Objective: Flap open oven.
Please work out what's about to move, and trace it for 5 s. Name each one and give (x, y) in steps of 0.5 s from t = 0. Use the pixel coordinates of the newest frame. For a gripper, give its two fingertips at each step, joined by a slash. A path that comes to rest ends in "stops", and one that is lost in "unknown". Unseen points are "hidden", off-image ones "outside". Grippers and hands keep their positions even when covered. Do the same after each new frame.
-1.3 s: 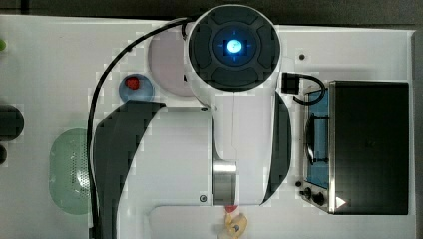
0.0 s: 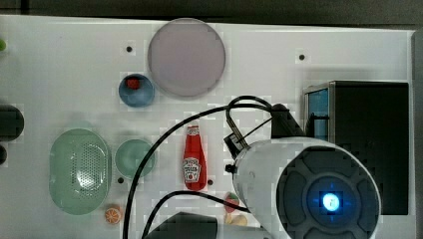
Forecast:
blue oven door with black handle: (318, 138) (318, 138) (318, 138) (318, 138) (318, 138) (318, 138) (317, 138) (312, 138) (295, 138) (285, 137) (281, 137)
gripper: (250, 173)/(241, 159) (277, 164)/(267, 153) (308, 146)/(296, 140) (333, 148)/(321, 145) (331, 151)/(320, 149) (331, 145)/(320, 143) (321, 144)/(310, 143) (305, 138)/(295, 139) (280, 136)/(271, 137) (264, 140)/(256, 141) (255, 142)/(247, 142)

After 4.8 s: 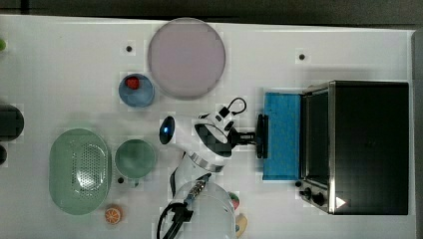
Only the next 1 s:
gripper: (256, 141)/(249, 142) (255, 142)/(247, 142) (249, 125)/(241, 119)

